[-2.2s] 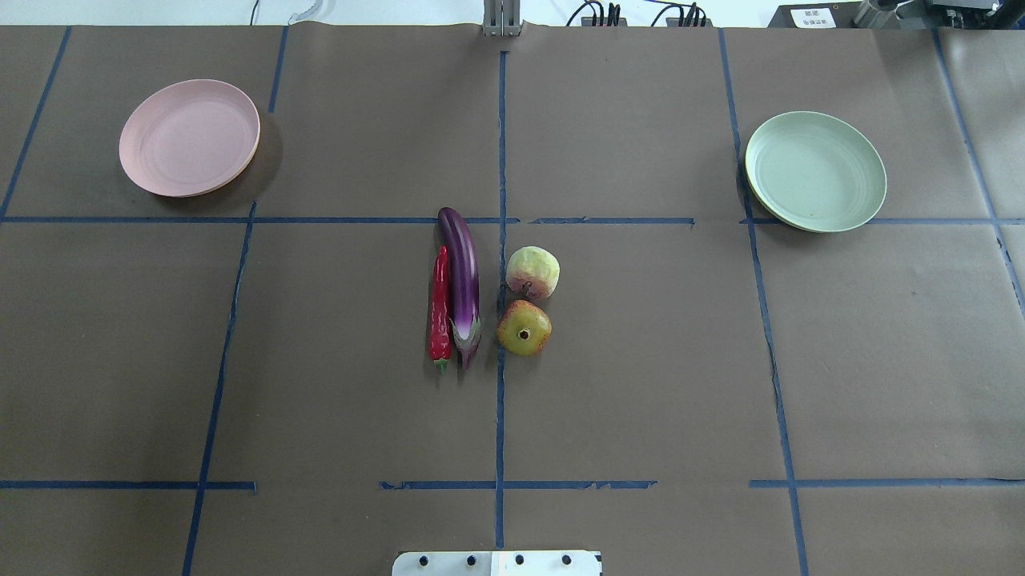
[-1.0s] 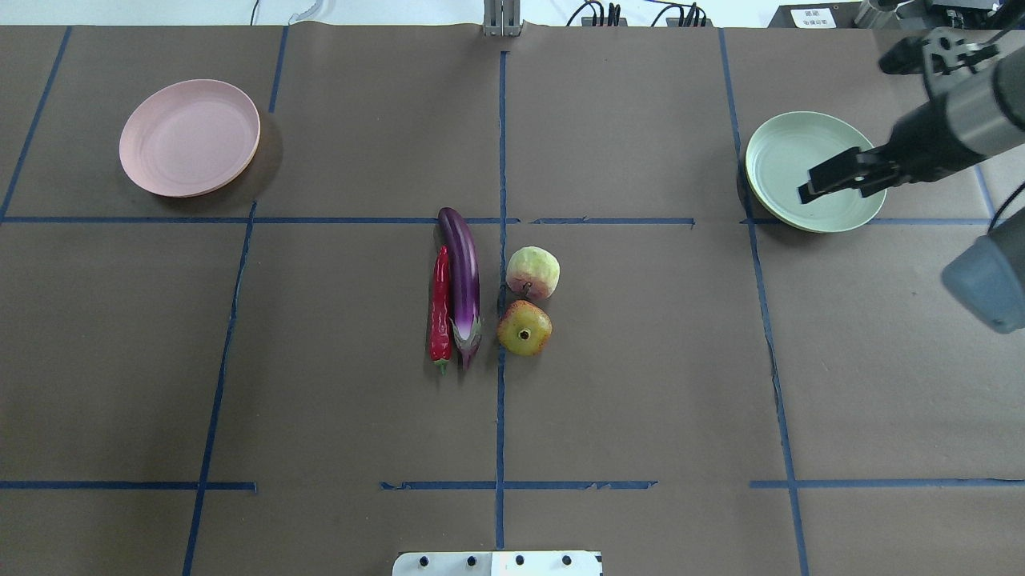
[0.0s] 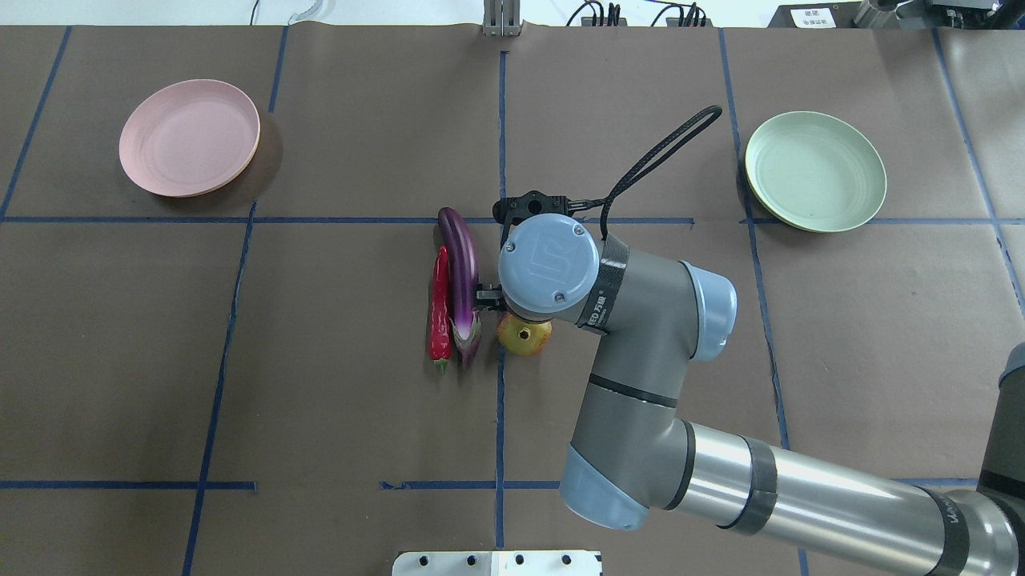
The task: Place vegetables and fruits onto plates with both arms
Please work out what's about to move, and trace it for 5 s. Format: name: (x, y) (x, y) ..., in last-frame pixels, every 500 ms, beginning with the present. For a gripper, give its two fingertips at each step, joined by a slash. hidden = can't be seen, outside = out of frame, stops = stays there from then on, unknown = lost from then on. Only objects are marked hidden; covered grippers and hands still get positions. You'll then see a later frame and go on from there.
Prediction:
red-green pomegranate: (524, 328) (524, 328) (524, 328) (565, 284) (680, 214) (809, 162) (848, 178) (848, 194) stops
robot's right gripper: (498, 303)/(561, 300) (490, 314)/(551, 310) (500, 326)/(554, 321) (523, 290)/(579, 285) (649, 196)/(704, 183) (790, 160)/(835, 143) (826, 181)/(864, 166) (807, 174)/(853, 158) (706, 160)/(757, 153) (542, 207)/(602, 205) (491, 266)/(551, 262)

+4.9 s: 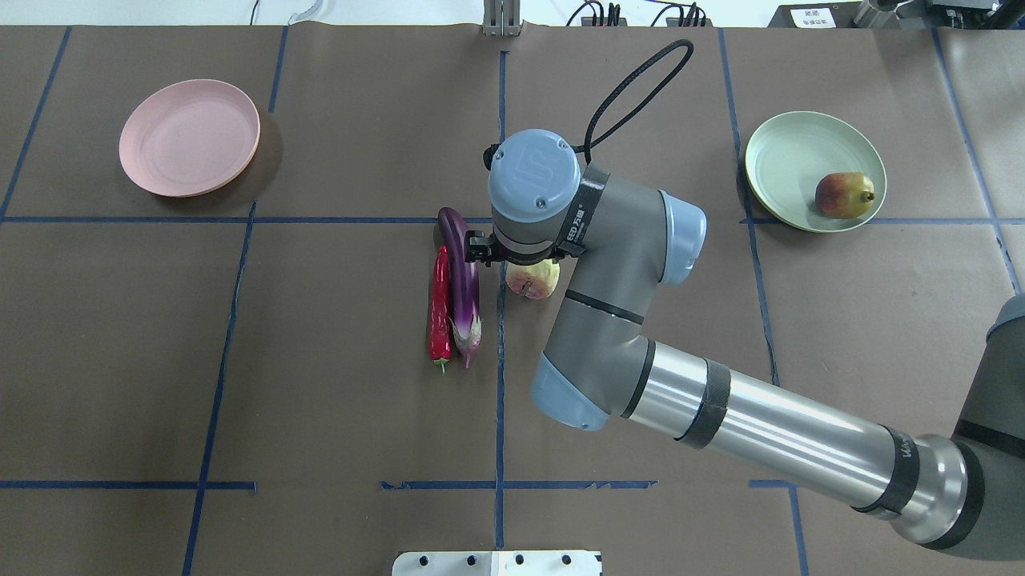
pale green-pink peach: (532, 272) (532, 272) (533, 254) (608, 179) (755, 138) (802, 130) (818, 130) stops
robot's left gripper: outside outside outside outside outside outside outside outside outside (196, 222)/(255, 227) (377, 282)/(439, 278)
robot's right gripper: (491, 259)/(552, 256) (502, 280)/(560, 275) (508, 269)/(552, 265) (580, 186)/(624, 180) (754, 137)/(793, 122) (794, 147)/(841, 125) (831, 122)/(883, 104) (984, 150)/outside outside outside outside

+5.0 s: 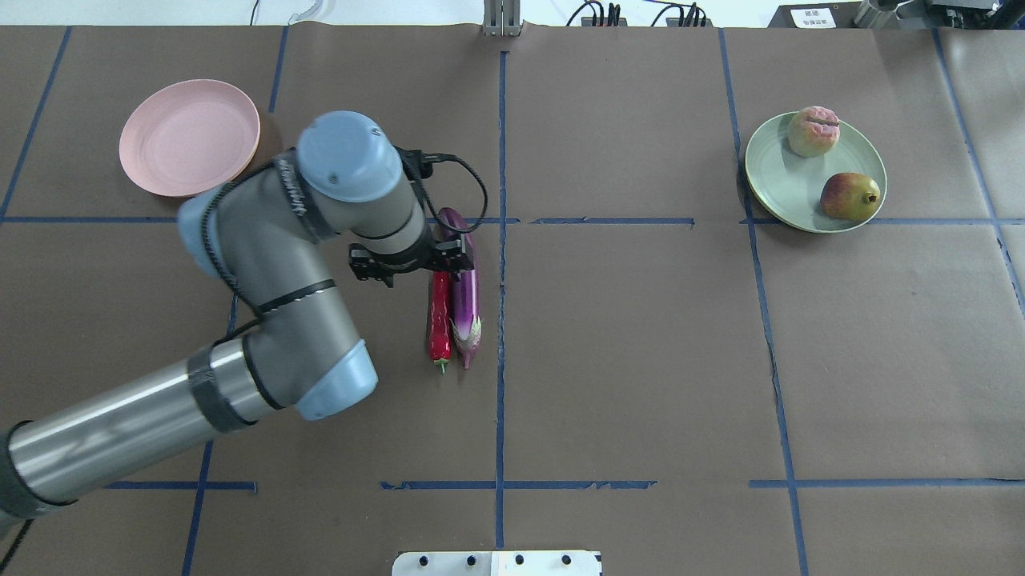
purple eggplant: (463, 285) (463, 285) (465, 282) (455, 243) (356, 165) (246, 128) (167, 129) stops
robot's left gripper: (389, 283)/(450, 278) (444, 303)/(501, 298) (453, 312)/(493, 309) (458, 276)/(479, 273) (356, 186)/(377, 185) (211, 155)/(228, 158) (147, 157)/(163, 160) (121, 138)/(172, 149) (198, 162)/(260, 164) (348, 278)/(409, 272) (414, 323)/(468, 314)

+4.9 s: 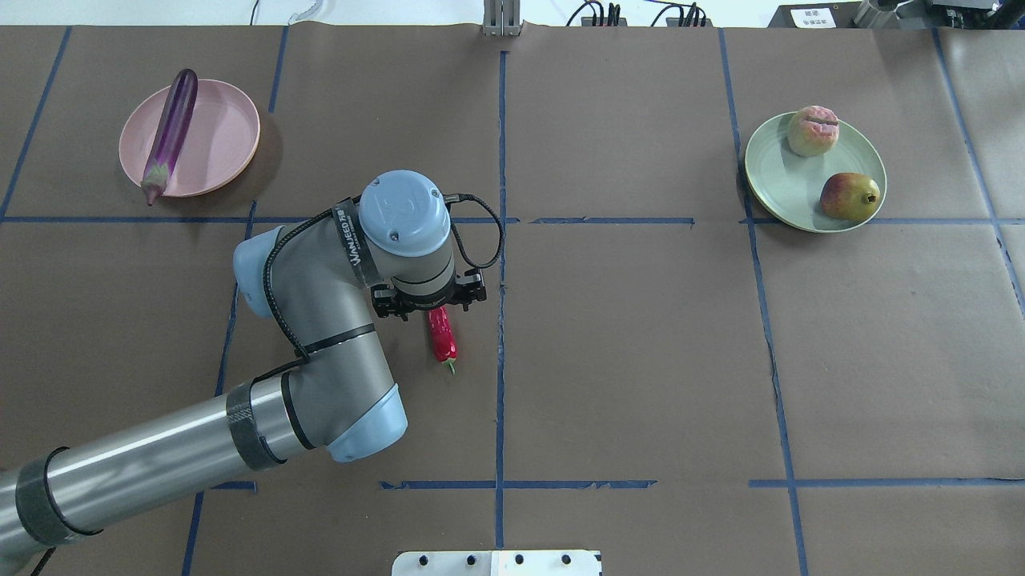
red chili pepper: (437, 310) (437, 310) (427, 295) (357, 220) (272, 157) (211, 132) stops
robot's left gripper: (407, 317)/(464, 308) (426, 337)/(457, 332) (427, 340)/(450, 337) (361, 252)/(380, 250) (213, 148)/(232, 149) (175, 137)/(216, 140) (51, 101)/(112, 114) outside outside outside outside

